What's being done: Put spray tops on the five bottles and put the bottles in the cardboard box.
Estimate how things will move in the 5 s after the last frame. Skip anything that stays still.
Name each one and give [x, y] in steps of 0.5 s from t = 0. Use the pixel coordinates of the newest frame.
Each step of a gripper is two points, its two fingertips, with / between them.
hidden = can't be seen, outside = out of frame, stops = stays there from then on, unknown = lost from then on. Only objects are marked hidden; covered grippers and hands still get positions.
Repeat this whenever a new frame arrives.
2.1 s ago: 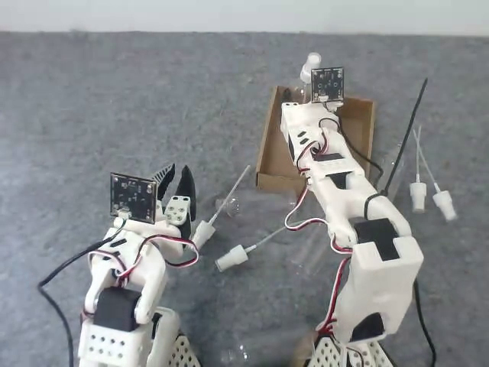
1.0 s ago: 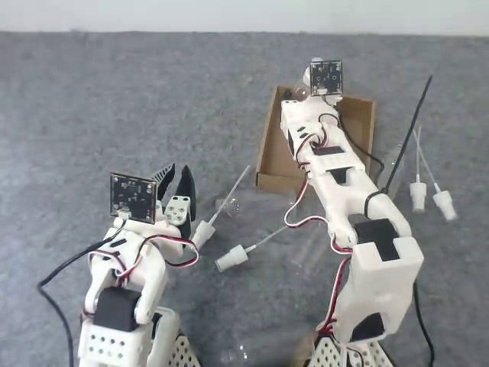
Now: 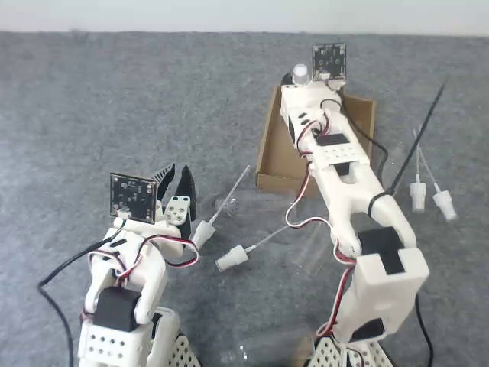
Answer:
white spray top with curved tube: [436, 186] hidden hidden hidden hidden hidden hidden hidden [439, 183] [450, 183] [459, 163]
white spray top with tube: [418, 178] hidden hidden hidden hidden hidden hidden hidden [432, 180] [433, 180] [444, 184]
clear empty bottle: [388, 177] [388, 177] [388, 177] [388, 177] [388, 177] [388, 177] [398, 180] [405, 181] stops
left gripper: [173, 164]/[186, 165] [173, 164]/[186, 165] [173, 164]/[186, 165] [167, 167]/[179, 168] [158, 170]/[168, 171] stops
right gripper: [288, 73]/[323, 76] [342, 95]/[378, 99] [397, 117]/[433, 122] [406, 139]/[439, 145] [387, 159]/[413, 165] [380, 170]/[396, 174] [395, 174]/[413, 177] [412, 182]/[432, 185] [430, 196]/[453, 200] [451, 200]/[467, 203] [452, 184]/[467, 187]

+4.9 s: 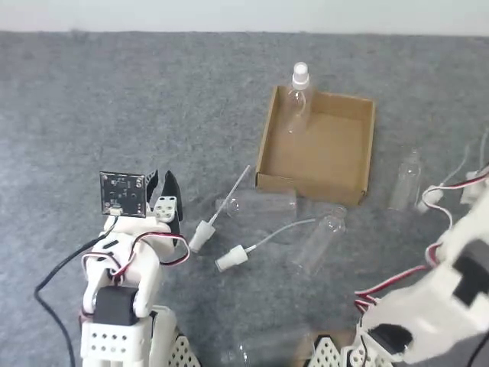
white spray top with curved tube: [481, 177] [368, 107] [268, 146] [189, 189] stops
white spray top with tube: [444, 184] hidden hidden [444, 185] [444, 185] [444, 185] [444, 185] [444, 185] [444, 185] [438, 158] [382, 127]
left gripper: [157, 170]/[168, 171] [147, 170]/[158, 170] [123, 168]/[135, 167] [106, 167]/[118, 164] [106, 167]/[118, 164] [109, 166]/[120, 164] stops
right gripper: [474, 196]/[487, 199] [364, 138]/[383, 138] [269, 173]/[285, 168] [192, 209]/[215, 197] [220, 196]/[244, 184] [326, 185]/[351, 183] [433, 175]/[458, 182] [443, 180]/[466, 190] [429, 189]/[450, 199] [418, 172]/[436, 181] [369, 153]/[386, 155]

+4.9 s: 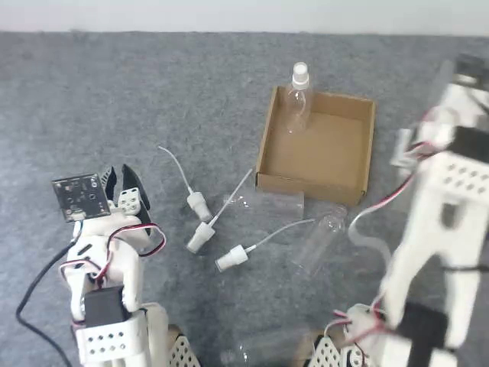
white spray top with tube: [429, 122] [224, 148] [165, 177] [167, 186] [167, 186] [172, 191] [175, 195] stops
right gripper: [410, 145]/[427, 151] [233, 181]/[248, 173] [176, 204]/[189, 195] [176, 212]/[189, 203] [176, 212]/[189, 203] [174, 215]/[192, 202] [180, 216]/[202, 201] [241, 205]/[265, 195] [334, 187]/[361, 185] [406, 171]/[435, 176] [398, 169]/[428, 173]

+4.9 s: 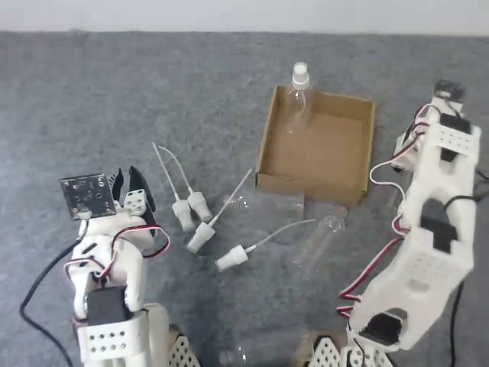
white spray top with curved tube: [189, 190] [189, 190] [189, 190] [189, 190] [189, 190] [188, 190] [163, 201] [153, 204] [154, 203] [157, 201] [165, 194]
white spray top with tube: [175, 195] [175, 195] [175, 195] [175, 195] [175, 195] [174, 195] [148, 207] [137, 211] [138, 210] [140, 208] [149, 205]
clear empty bottle: [407, 181] [419, 180] hidden hidden hidden hidden hidden hidden hidden hidden hidden
left gripper: [120, 167]/[131, 166] [120, 167]/[131, 166] [138, 203]/[145, 212] [181, 227]/[187, 240] [176, 191]/[186, 200] [182, 182]/[192, 188] [156, 187]/[166, 191] [123, 195]/[134, 199] [116, 220]/[127, 224] [136, 236]/[147, 243] [147, 221]/[157, 229]
right gripper: [397, 164]/[426, 172] [402, 187]/[432, 177] [418, 222]/[446, 199] [414, 231]/[443, 212] stops

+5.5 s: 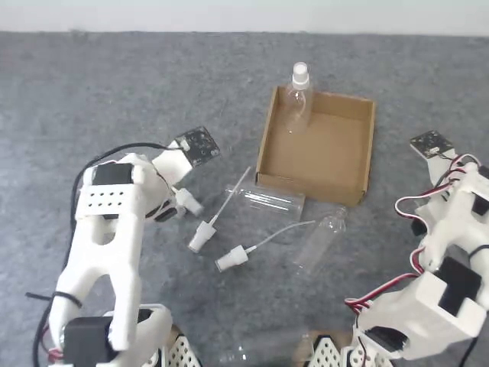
white spray top with curved tube: [172, 187] [172, 187] [186, 175] stops
white spray top with tube: [159, 201] [157, 204] [162, 216] [159, 221] [156, 226] [155, 227] [151, 227] [151, 228] [161, 229] [170, 230] [170, 233]
left gripper: [159, 205]/[167, 216] [162, 202]/[168, 218] [164, 203]/[171, 222] [160, 203]/[173, 220] [157, 203]/[175, 218] [159, 197]/[180, 210] [157, 195]/[176, 205] [155, 196]/[171, 203] [162, 195]/[179, 200] [168, 196]/[185, 200] [168, 200]/[185, 204]
right gripper: [416, 234]/[445, 215] [416, 234]/[445, 215] [416, 234]/[445, 215] [416, 236]/[444, 217] [415, 238]/[444, 219] [415, 239]/[444, 219] [415, 239]/[444, 220] [419, 240]/[447, 222] [427, 240]/[453, 223] [435, 238]/[460, 223] [443, 231]/[466, 218]

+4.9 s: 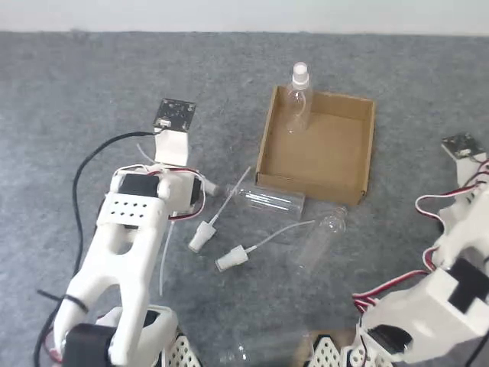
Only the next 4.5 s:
white spray top with tube: [170, 233] [170, 233] [168, 228] [167, 223] [165, 218] [163, 218] [162, 218] [161, 213] [163, 188] [166, 164]
clear empty bottle: hidden hidden hidden hidden [298, 195] [290, 200] [283, 204] [274, 208] [261, 209] [249, 209]
left gripper: [168, 200]/[185, 204] [168, 200]/[185, 204] [165, 193]/[182, 195] [161, 185]/[178, 186] [157, 177]/[175, 177] [156, 174]/[174, 173] [155, 170]/[173, 169] [154, 162]/[173, 161] [153, 136]/[172, 135] [152, 110]/[171, 110]
right gripper: [443, 230]/[466, 217] [442, 236]/[465, 222] [388, 222]/[413, 210] [334, 209]/[361, 197] [280, 196]/[309, 184] [277, 203]/[303, 189] [274, 211]/[297, 194] [268, 217]/[289, 197] [251, 217]/[272, 196] [233, 216]/[256, 196]

